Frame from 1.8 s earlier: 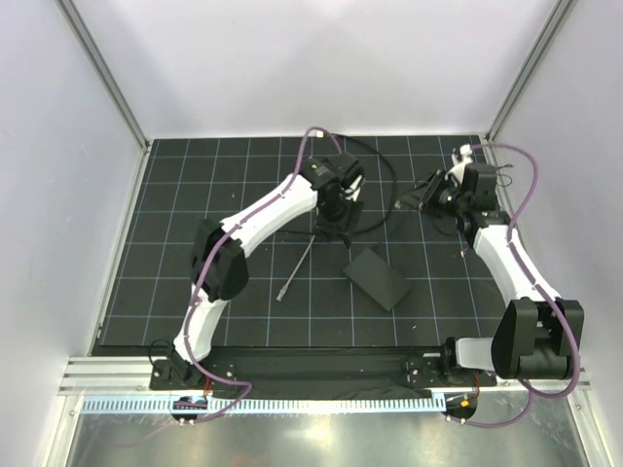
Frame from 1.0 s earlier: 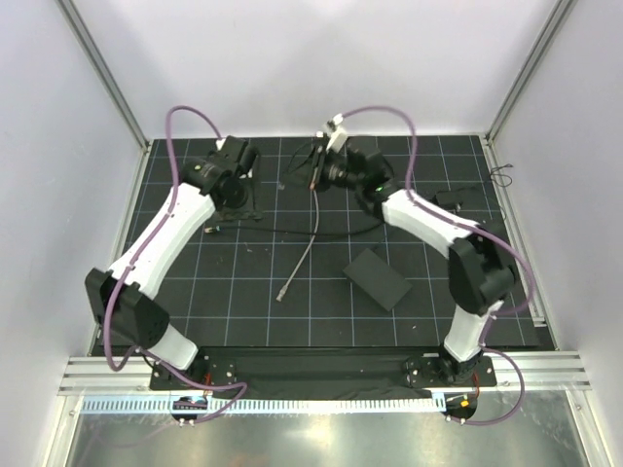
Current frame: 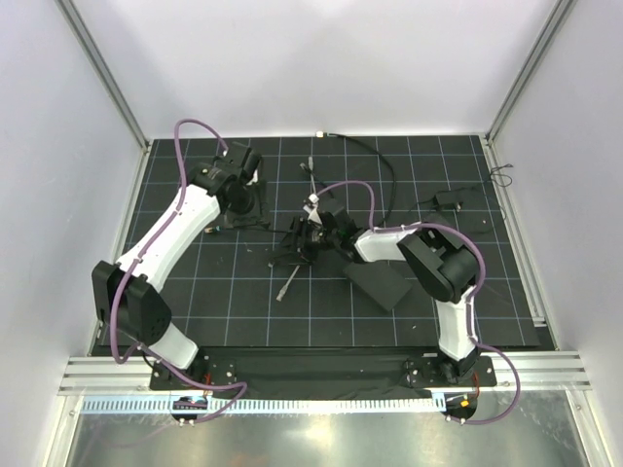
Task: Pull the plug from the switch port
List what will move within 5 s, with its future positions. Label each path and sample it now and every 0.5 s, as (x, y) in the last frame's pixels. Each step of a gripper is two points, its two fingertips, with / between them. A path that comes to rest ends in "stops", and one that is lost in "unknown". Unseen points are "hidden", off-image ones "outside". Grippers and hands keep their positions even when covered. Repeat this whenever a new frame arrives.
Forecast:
black network switch box: (377, 279) (377, 279) (377, 279) (377, 279) (389, 288) (391, 289) (392, 290) (391, 293) (388, 297) stops
left gripper: (234, 228)/(265, 227) (273, 235)/(297, 237) (328, 252)/(353, 257) (341, 264)/(364, 271) (353, 277)/(372, 284) (355, 276)/(376, 283) (357, 275)/(378, 282) (355, 273)/(374, 281) stops
right gripper: (272, 255)/(276, 263) (310, 236)/(315, 245) (390, 234)/(395, 244) (392, 241)/(397, 251) (389, 252)/(392, 261) (389, 256)/(393, 265) (389, 260)/(394, 270) (392, 266)/(397, 275) (391, 269)/(396, 277) (386, 264)/(390, 272) (383, 261)/(387, 268)

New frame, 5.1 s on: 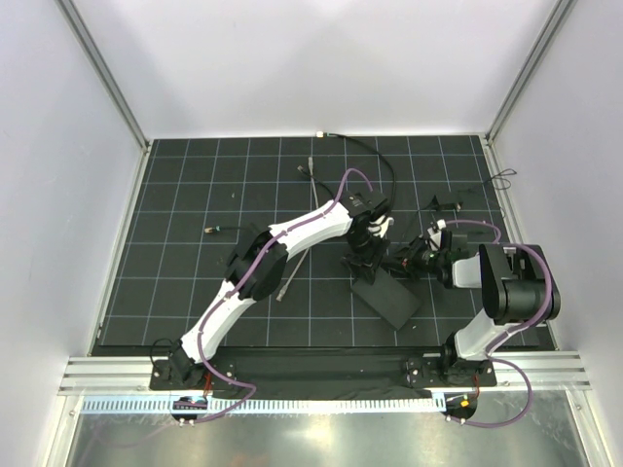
thin black power cord with plug: (456, 205) (456, 205) (456, 204) (456, 202) (456, 201) (457, 195) (460, 188) (470, 179) (476, 171) (476, 169) (473, 175)
left gripper: (353, 275)/(372, 284) (353, 275)/(371, 284) (354, 275)/(372, 284) (356, 275)/(373, 283) (357, 275)/(373, 284) (357, 278)/(373, 287) (356, 281)/(373, 289) (334, 254)/(358, 261) (309, 239)/(339, 247) (297, 244)/(327, 254) (301, 248)/(331, 257)
right gripper: (383, 260)/(386, 267) (381, 260)/(384, 266) (382, 259)/(385, 264) (384, 257)/(387, 262) (386, 255)/(389, 260) (391, 249)/(393, 254) (401, 235)/(403, 239) (430, 198)/(433, 201) (449, 177)/(452, 179) (451, 178)/(458, 180) (438, 193)/(461, 197)

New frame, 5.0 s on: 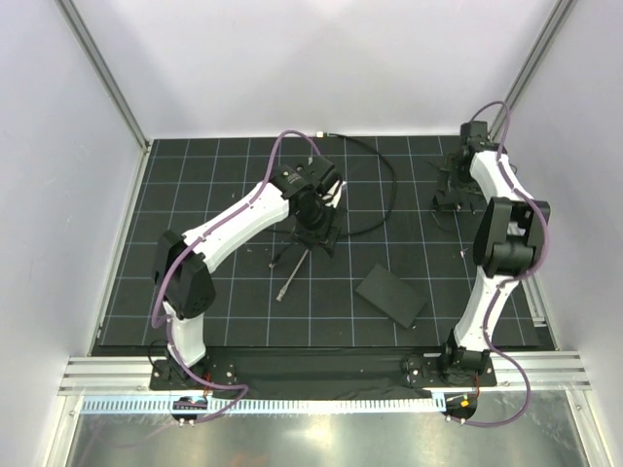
left gripper: (301, 247)/(331, 257) (316, 259)/(333, 266) (344, 297)/(349, 298) (351, 306)/(355, 307) (361, 290)/(365, 290) (359, 268)/(364, 268) (338, 259)/(342, 259) (342, 283)/(347, 282) (346, 302)/(350, 301) (347, 311)/(351, 309) (352, 297)/(356, 296)
right gripper: (440, 191)/(463, 195) (389, 239)/(417, 239) (397, 260)/(412, 258) (401, 274)/(408, 274) (401, 283)/(405, 284) (399, 277)/(403, 279) (403, 255)/(407, 257) (394, 265)/(398, 268) (393, 263)/(396, 266) (394, 263)/(398, 266) (400, 271)/(404, 274)

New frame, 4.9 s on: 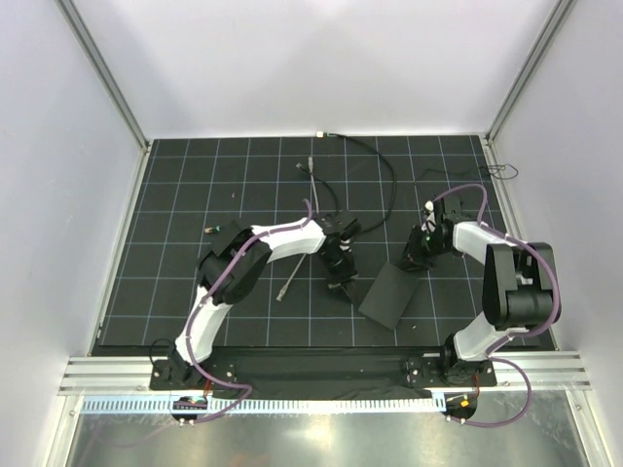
black network switch box: (389, 296) (389, 305) (389, 305) (389, 304) (377, 295) (372, 282) (372, 282) (372, 282) (374, 282) (402, 285) (415, 285)
left gripper: (350, 303)/(354, 302) (359, 283)/(363, 282) (371, 272)/(375, 271) (374, 276)/(378, 275) (380, 268)/(386, 267) (337, 235)/(357, 232) (323, 289)/(344, 285) (338, 293)/(356, 286) (340, 293)/(357, 288) (366, 294)/(383, 291) (380, 291)/(398, 289)
right gripper: (398, 269)/(402, 271) (407, 279)/(411, 282) (418, 291)/(422, 293) (408, 308)/(412, 310) (395, 314)/(399, 317) (388, 270)/(398, 278) (393, 250)/(410, 260) (386, 253)/(401, 265) (388, 264)/(402, 272) (417, 267)/(430, 278) (430, 269)/(447, 281)

